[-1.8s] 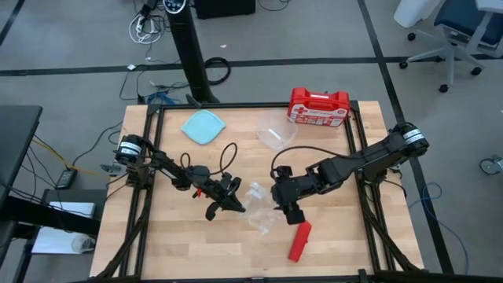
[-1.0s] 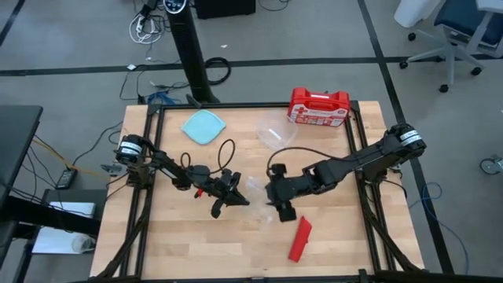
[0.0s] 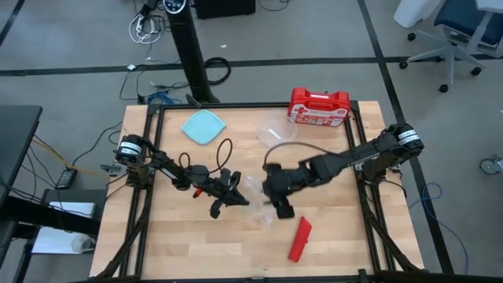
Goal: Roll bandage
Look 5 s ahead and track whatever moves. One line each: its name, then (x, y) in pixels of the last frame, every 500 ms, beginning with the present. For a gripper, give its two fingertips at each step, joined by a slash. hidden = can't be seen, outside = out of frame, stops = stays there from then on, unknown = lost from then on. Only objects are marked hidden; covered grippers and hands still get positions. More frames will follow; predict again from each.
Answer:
robot's right gripper: (264, 203)/(262, 192) (266, 209)/(262, 199) (266, 201)/(265, 193) (266, 203)/(264, 195) (264, 207)/(260, 201) (269, 215)/(258, 203) (273, 218)/(260, 205) (268, 214)/(255, 201) (262, 210)/(250, 196) (267, 212)/(256, 199) (263, 213)/(254, 197)

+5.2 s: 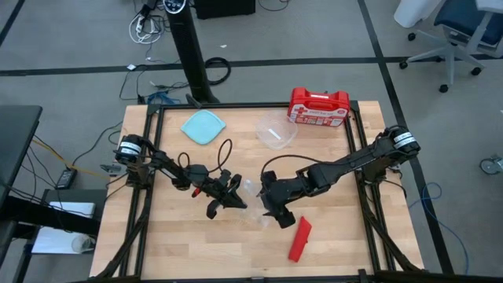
clear plastic bag: (255, 204) (256, 205) (257, 205) (258, 205) (259, 204) (261, 204) (265, 199) (271, 193) (275, 190) stops
robot's left gripper: (246, 207)/(246, 207) (247, 206)/(247, 206) (247, 207)/(247, 207) (247, 207)/(247, 207) (248, 207)/(248, 207) (248, 205)/(248, 205) (252, 197)/(250, 202) (254, 187)/(251, 197) (264, 186)/(263, 195) (270, 186)/(269, 197) (248, 208)/(246, 218)
robot's right gripper: (264, 215)/(257, 198) (266, 218)/(263, 201) (262, 211)/(262, 205) (268, 206)/(268, 206) (272, 200)/(272, 200) (278, 201)/(278, 201) (280, 200)/(280, 200) (287, 192)/(287, 192) (292, 187)/(292, 187) (298, 188)/(298, 188) (298, 188)/(298, 188)

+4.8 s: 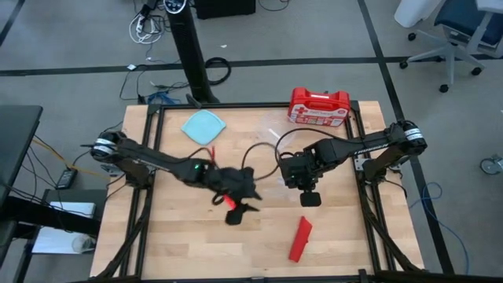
clear plastic bag: (279, 190) (272, 192) (265, 194) (256, 186) (251, 186) stops
robot's left gripper: (262, 199)/(259, 210) (225, 203)/(225, 211) (212, 184)/(213, 191) (223, 176)/(225, 182) (231, 174)/(232, 182) (237, 170)/(239, 179) (241, 176)/(241, 176) (241, 177)/(242, 177) (243, 178)/(243, 178) (242, 180)/(242, 180) (244, 183)/(244, 183)
robot's right gripper: (299, 188)/(299, 188) (297, 189)/(297, 189) (279, 190)/(279, 190) (265, 181)/(265, 181) (259, 178)/(259, 178) (258, 177)/(258, 177) (257, 179)/(256, 177) (253, 191)/(250, 182) (248, 191)/(244, 182) (246, 191)/(243, 181) (255, 192)/(253, 183)

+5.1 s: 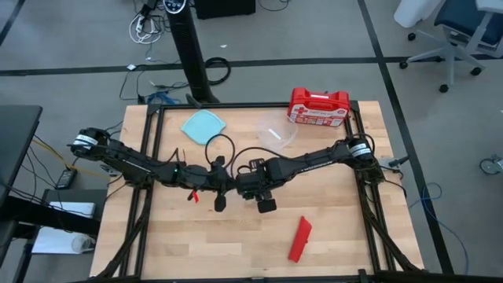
red folded bandage: (300, 239) (300, 239) (300, 239) (300, 239) (300, 239) (300, 239) (300, 239) (299, 240) (298, 229) (296, 217) (287, 194)
robot's left gripper: (244, 184)/(244, 184) (244, 186)/(244, 186) (241, 193)/(241, 193) (239, 196)/(239, 196) (238, 196)/(238, 196) (238, 195)/(238, 195) (237, 195)/(237, 195) (237, 196)/(237, 196) (240, 194)/(240, 194) (239, 197)/(239, 197) (241, 188)/(241, 188)
robot's right gripper: (257, 193)/(255, 184) (265, 193)/(263, 184) (278, 198)/(276, 187) (299, 234)/(294, 225) (305, 249)/(298, 239) (308, 246)/(295, 233) (308, 240)/(295, 228) (306, 236)/(297, 229) (308, 220)/(307, 218) (305, 214)/(304, 213) (296, 192)/(296, 191)

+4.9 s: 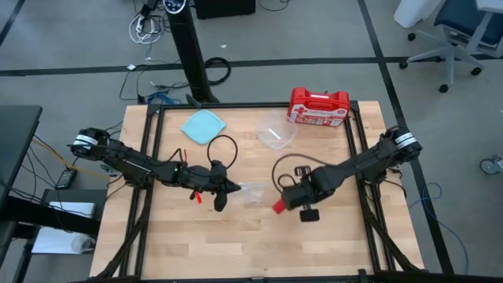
clear plastic bag: (250, 194) (247, 194) (242, 196) (239, 197) stops
red folded bandage: (290, 198) (274, 175) (272, 178) (270, 180) stops
robot's right gripper: (299, 197)/(299, 196) (285, 176)/(285, 174) (282, 178)/(282, 176) (280, 178)/(280, 177) (275, 181)/(275, 180) (272, 177)/(272, 176) (273, 177)/(273, 176) (274, 179)/(274, 179) (275, 182)/(275, 182) (276, 178)/(276, 177) (278, 181)/(278, 181)

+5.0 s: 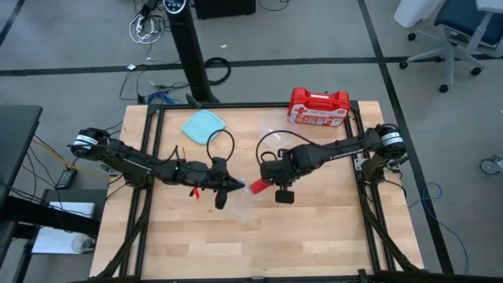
red folded bandage: (268, 181) (270, 178) (265, 184) (264, 179) (263, 178) (260, 178) (251, 193) (244, 197) (241, 198) (241, 203) (246, 205)
robot's left gripper: (245, 186)/(245, 186) (245, 186)/(245, 186) (245, 188)/(245, 188) (246, 187)/(246, 187) (246, 183)/(246, 183) (246, 180)/(246, 180) (245, 185)/(245, 185) (245, 184)/(245, 184) (245, 186)/(245, 186) (252, 188)/(252, 188) (256, 181)/(256, 181)
robot's right gripper: (278, 181)/(278, 181) (281, 177)/(281, 177) (275, 180)/(275, 180) (277, 172)/(277, 172) (273, 179)/(273, 179) (271, 184)/(271, 184) (262, 191)/(262, 191) (255, 201)/(255, 201) (250, 199)/(250, 199) (248, 198)/(248, 198) (255, 202)/(254, 201)

